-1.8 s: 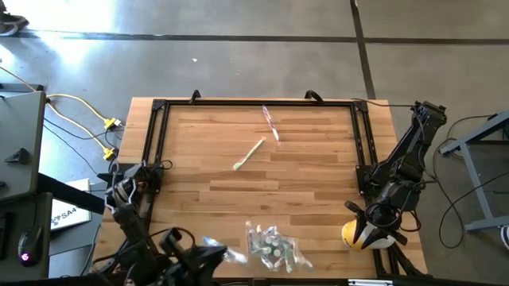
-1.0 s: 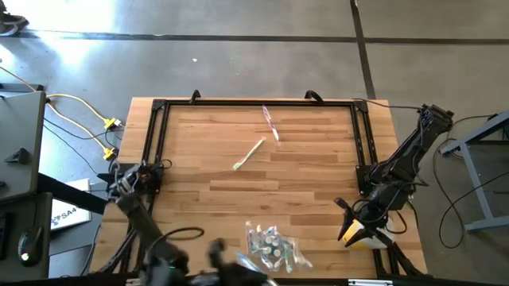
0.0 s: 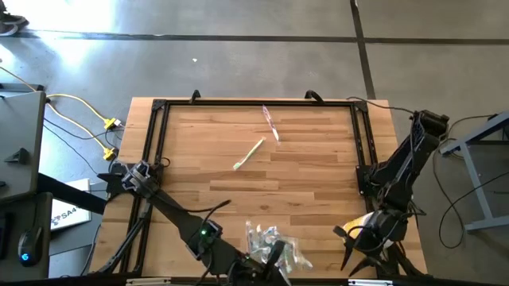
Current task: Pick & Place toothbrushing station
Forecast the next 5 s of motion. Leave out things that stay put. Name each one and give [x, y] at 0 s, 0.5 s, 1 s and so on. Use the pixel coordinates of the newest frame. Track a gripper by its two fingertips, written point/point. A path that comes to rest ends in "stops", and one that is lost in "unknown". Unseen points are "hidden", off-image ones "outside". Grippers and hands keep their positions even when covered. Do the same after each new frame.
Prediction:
blue wrapped toothbrush: [281, 275] hidden [263, 278] [239, 272] [231, 264] [233, 258] [250, 257] [266, 255] stops
robot's left gripper: outside outside [263, 272]/[262, 272] [238, 261]/[238, 262] [219, 245]/[218, 246] [233, 267]/[232, 268] [254, 261]/[254, 262] [269, 258]/[268, 258] [260, 265]/[260, 266] [264, 258]/[264, 259] [265, 256]/[265, 259]
robot's right gripper: [349, 277]/[343, 271] [345, 277]/[339, 271] [330, 265]/[325, 259] [319, 259]/[315, 253] [304, 251]/[301, 244] [304, 252]/[302, 245] [311, 262]/[307, 255] [321, 274]/[316, 268] [328, 280]/[322, 274] stops

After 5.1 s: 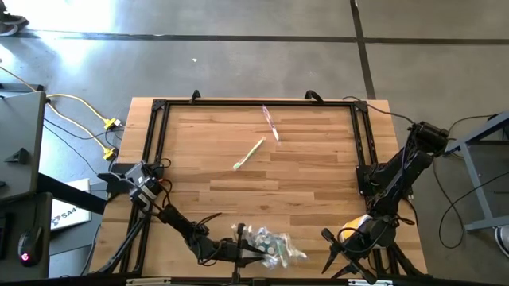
robot's left gripper: [265, 255]/[265, 259] [265, 257]/[264, 262] [266, 253]/[265, 258] [264, 257]/[263, 270] [259, 241]/[265, 253] [264, 197]/[272, 206] [257, 128]/[266, 135] [246, 97]/[253, 104] [235, 120]/[239, 130] [222, 130]/[225, 139] [220, 137]/[223, 146]
robot's right gripper: [329, 281]/[323, 275] [330, 283]/[324, 276] [330, 282]/[324, 276] [330, 282]/[324, 276] [329, 281]/[323, 275] [314, 234]/[312, 227] [320, 145]/[324, 139] [310, 130]/[314, 124] [286, 121]/[289, 116] [273, 123]/[275, 120] [272, 129]/[275, 126]

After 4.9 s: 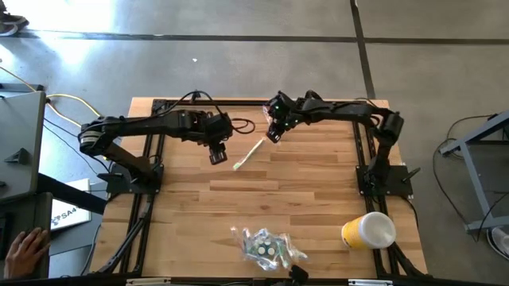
pink wrapped toothbrush: [271, 124] [271, 124] [271, 124] [270, 124] [270, 123] [268, 123] [280, 143] [299, 176] [312, 206] [299, 217] [288, 223]
robot's left gripper: [220, 136]/[223, 145] [220, 139]/[223, 148] [220, 140]/[223, 149] [224, 139]/[226, 148] [226, 139]/[229, 147] [226, 140]/[231, 148] [230, 142]/[234, 150] [233, 141]/[237, 148] [244, 144]/[248, 152] [262, 156]/[264, 167] [273, 173]/[273, 186]
robot's right gripper: [272, 130]/[275, 127] [271, 130]/[277, 124] [271, 128]/[278, 122] [273, 128]/[279, 123] [277, 127]/[277, 126] [279, 127]/[279, 127] [290, 131]/[290, 130] [309, 172]/[309, 171] [311, 209]/[310, 208] [297, 228]/[296, 228] [288, 224]/[288, 223]

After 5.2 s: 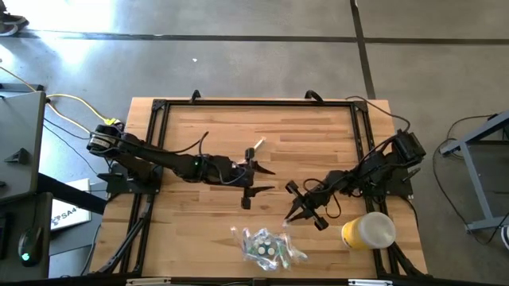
pink wrapped toothbrush: [287, 221] [282, 214] [280, 209] [278, 206] [276, 203] [271, 203] [253, 221] [239, 241] [244, 266] [242, 264] [242, 259]
robot's left gripper: [275, 175]/[275, 188] [277, 194]/[274, 206] [279, 202]/[275, 214] [280, 200]/[276, 213] [280, 201]/[278, 206] [281, 198]/[281, 199] [269, 212]/[269, 213] [240, 233]/[240, 233] [244, 264]/[244, 265] [246, 260]/[246, 260] [244, 255]/[244, 256]
robot's right gripper: [287, 222]/[287, 221] [283, 214]/[282, 214] [281, 210]/[280, 210] [280, 208]/[279, 207] [277, 205]/[277, 204] [275, 203]/[272, 194] [286, 199]/[282, 182] [291, 206]/[285, 190] [296, 216]/[288, 200] [303, 227]/[293, 212] [304, 229]/[294, 214]

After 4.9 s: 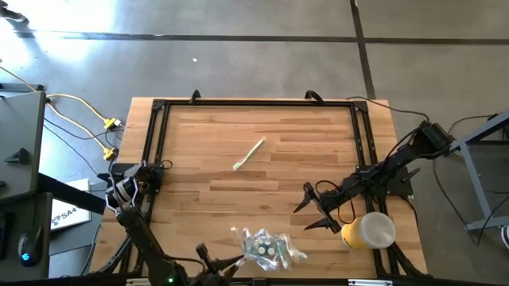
pink wrapped toothbrush: [242, 261] [244, 254] [246, 248] [247, 244] stops
robot's left gripper: [244, 257]/[245, 258] [245, 244]/[245, 244] [245, 242]/[245, 243] [246, 248]/[247, 249] [246, 250]/[250, 259] [251, 253]/[254, 263] [273, 259]/[273, 270] [274, 261]/[274, 271] [279, 259]/[279, 270] [274, 261]/[274, 262] [261, 265]/[261, 265]

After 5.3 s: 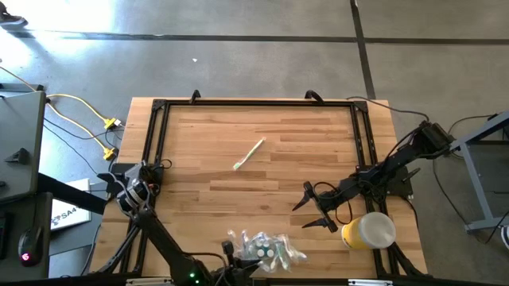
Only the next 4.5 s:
robot's left gripper: [260, 262]/[260, 262] [259, 262]/[259, 263] [259, 259]/[261, 267] [262, 263]/[264, 272] [258, 262]/[260, 271] [258, 265]/[259, 274] [247, 257]/[249, 266] [237, 207]/[240, 216] [233, 176]/[235, 185] [220, 152]/[223, 162]
robot's right gripper: [301, 227]/[293, 211] [301, 227]/[293, 211] [301, 227]/[293, 211] [301, 227]/[293, 211] [301, 227]/[293, 211] [301, 227]/[293, 211] [290, 200]/[287, 183] [276, 150]/[278, 134] [262, 151]/[264, 137] [250, 159]/[250, 146]

